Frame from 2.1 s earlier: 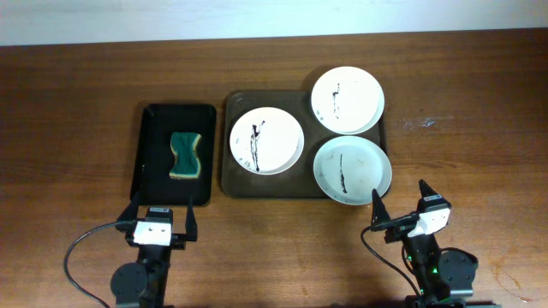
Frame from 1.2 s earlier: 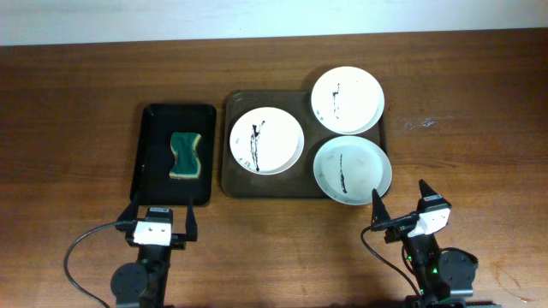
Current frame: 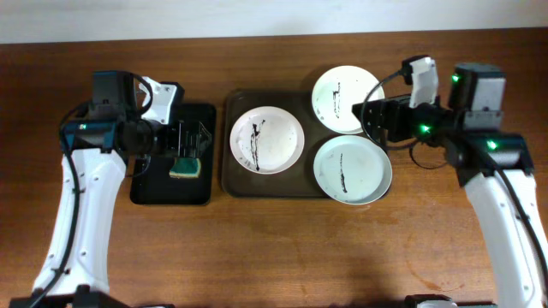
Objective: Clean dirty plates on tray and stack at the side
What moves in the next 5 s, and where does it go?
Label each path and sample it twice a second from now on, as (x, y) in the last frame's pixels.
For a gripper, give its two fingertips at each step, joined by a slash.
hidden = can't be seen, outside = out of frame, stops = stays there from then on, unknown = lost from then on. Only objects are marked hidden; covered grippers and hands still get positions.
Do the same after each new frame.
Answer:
green and yellow sponge: (186, 156) (186, 156) (185, 157) (216, 148) (254, 143) (260, 143) (266, 136) (268, 131) (266, 127) (256, 126) (262, 128)
pale pink plate: (266, 140) (266, 138) (266, 137) (266, 138) (266, 143) (269, 139) (273, 132) (276, 127) (277, 124) (270, 132) (270, 134)
robot's left gripper: (168, 135)/(207, 139) (142, 140)/(179, 132) (177, 153)/(196, 153) (191, 105)/(191, 105) (258, 140)/(258, 140) (263, 136)/(263, 136) (261, 135)/(261, 135) (264, 131)/(264, 131) (268, 118)/(268, 118) (261, 116)/(261, 116) (264, 121)/(264, 121)
robot's right gripper: (352, 109)/(384, 102) (300, 130)/(309, 131) (301, 138)/(301, 138) (301, 141)/(301, 141) (300, 142)/(300, 142) (301, 143)/(301, 143) (302, 142)/(303, 142) (304, 142)/(304, 142) (307, 140)/(307, 140) (303, 143)/(304, 143) (303, 143)/(304, 143)

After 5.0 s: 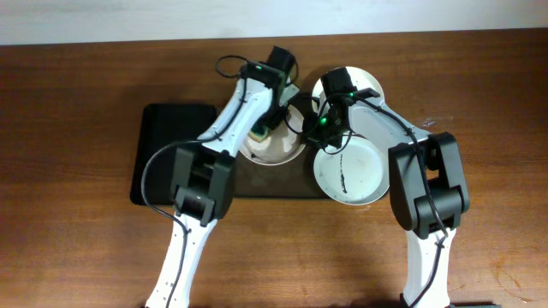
green and yellow sponge: (261, 127) (237, 123) (189, 110) (170, 135) (170, 123) (189, 110) (207, 106) (238, 110) (248, 111) (231, 90) (183, 81)
pale pink plate: (271, 133) (272, 133) (275, 126) (299, 118) (290, 120) (279, 141) (275, 131) (279, 129) (279, 131) (278, 133) (282, 126)
robot's left gripper: (264, 120)/(264, 120) (219, 88)/(219, 88) (174, 79)/(174, 79) (169, 147)/(169, 147) (167, 125)/(167, 125) (190, 103)/(190, 103) (212, 100)/(212, 100) (245, 104)/(245, 104) (268, 120)/(268, 120) (243, 89)/(243, 89) (165, 69)/(165, 69)
robot's right gripper: (303, 143)/(304, 143) (304, 150)/(304, 150) (320, 117)/(321, 117) (341, 97)/(341, 97) (316, 105)/(316, 105) (293, 142)/(314, 139) (307, 128)/(307, 128) (314, 138)/(314, 138) (314, 138)/(314, 138) (314, 140)/(315, 140) (311, 122)/(311, 122)

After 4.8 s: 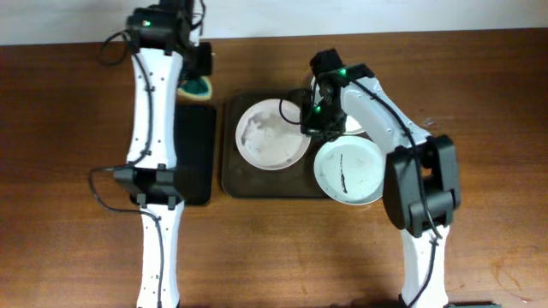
green and yellow sponge: (195, 83) (164, 79) (197, 82) (197, 82) (197, 82) (204, 84) (217, 93) (251, 133) (269, 154) (273, 130) (268, 131)
pale pink plate: (273, 134) (296, 114) (384, 98) (432, 141) stops
pale blue plate: (353, 170) (353, 170) (353, 170) (353, 170) (353, 170) (310, 163) (275, 155) (273, 148) (276, 149) (278, 137) (280, 134)
robot's left gripper: (198, 73)/(198, 73) (164, 69)/(164, 69) (199, 70)/(199, 70) (199, 70)/(199, 70) (199, 70)/(199, 70) (199, 70)/(199, 70) (221, 79)/(221, 79) (264, 110)/(264, 110) (277, 160)/(277, 160) (272, 126)/(272, 126) (245, 90)/(245, 90)
robot's right gripper: (307, 136)/(307, 136) (317, 112)/(317, 112) (420, 108)/(420, 108) (460, 157)/(468, 163) (382, 176)/(398, 180) (324, 165)/(325, 165) (308, 146)/(314, 146) (308, 149)/(308, 149) (309, 150)/(309, 150) (309, 147)/(309, 147) (311, 136)/(311, 136)

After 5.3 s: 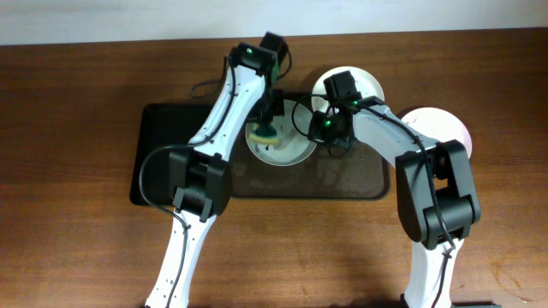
green and yellow sponge: (265, 131) (258, 128) (251, 118) (240, 99) (236, 100) (236, 100) (236, 100) (236, 99) (237, 99) (264, 121) (298, 150)
pale blue plate: (282, 133) (281, 131) (286, 131) (320, 121) (381, 109) (434, 132) (432, 139) stops
cream white plate: (348, 100) (350, 100) (351, 99) (351, 99) (351, 99) (351, 99) (344, 110) (310, 137) (296, 134) (291, 133) (287, 135)
robot's left gripper: (265, 121)/(265, 121) (285, 132)/(285, 132) (235, 94)/(235, 94) (238, 86)/(238, 86) (238, 89)/(238, 89) (238, 88)/(238, 88) (238, 88)/(238, 88) (238, 88)/(238, 88) (238, 87)/(238, 87) (269, 122)/(269, 122) (303, 146)/(303, 146)
robot's right gripper: (317, 139)/(317, 139) (322, 136)/(322, 136) (315, 144)/(315, 144) (360, 112)/(360, 112) (367, 123)/(367, 123) (455, 138)/(474, 149) (364, 125)/(376, 131) (321, 149)/(341, 148) (331, 131)/(331, 131) (318, 144)/(319, 144) (319, 142)/(320, 142)

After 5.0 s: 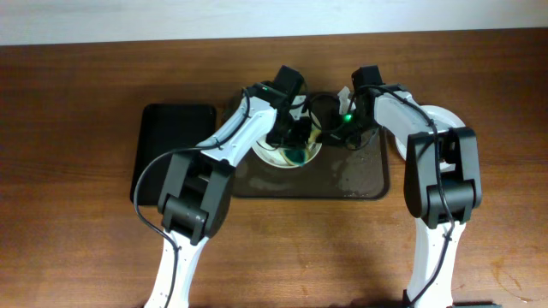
green and yellow sponge: (298, 150) (268, 143) (249, 116) (240, 102) (241, 103) (241, 103) (198, 122) (169, 142) (178, 154) stops
cream white plate: (287, 135) (284, 134) (300, 136) (332, 120) (363, 105) (415, 116) (438, 128) (432, 135) stops
robot's left gripper: (303, 146)/(303, 146) (274, 138)/(274, 138) (260, 105)/(260, 105) (240, 92)/(240, 92) (240, 92)/(240, 92) (240, 92)/(240, 92) (176, 88)/(176, 88) (172, 158)/(187, 156) (113, 36)/(167, 29) stops
robot's right gripper: (319, 142)/(320, 142) (318, 140)/(318, 140) (318, 140)/(318, 140) (388, 120)/(388, 120) (387, 97)/(387, 97) (471, 127)/(471, 127) (434, 117)/(470, 136) (391, 104)/(431, 115) (422, 99)/(472, 113) (400, 77)/(453, 74) (379, 185)/(424, 177)

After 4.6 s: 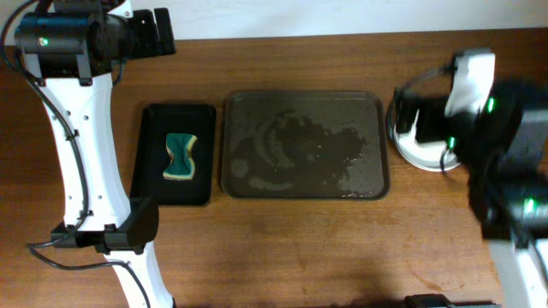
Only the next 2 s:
robot's left gripper: (113, 39)/(167, 32) (114, 39)/(168, 32) (114, 43)/(168, 36) (101, 127)/(154, 118) (124, 195)/(174, 192)
robot's right gripper: (395, 98)/(448, 92) (377, 190)/(420, 182) stops

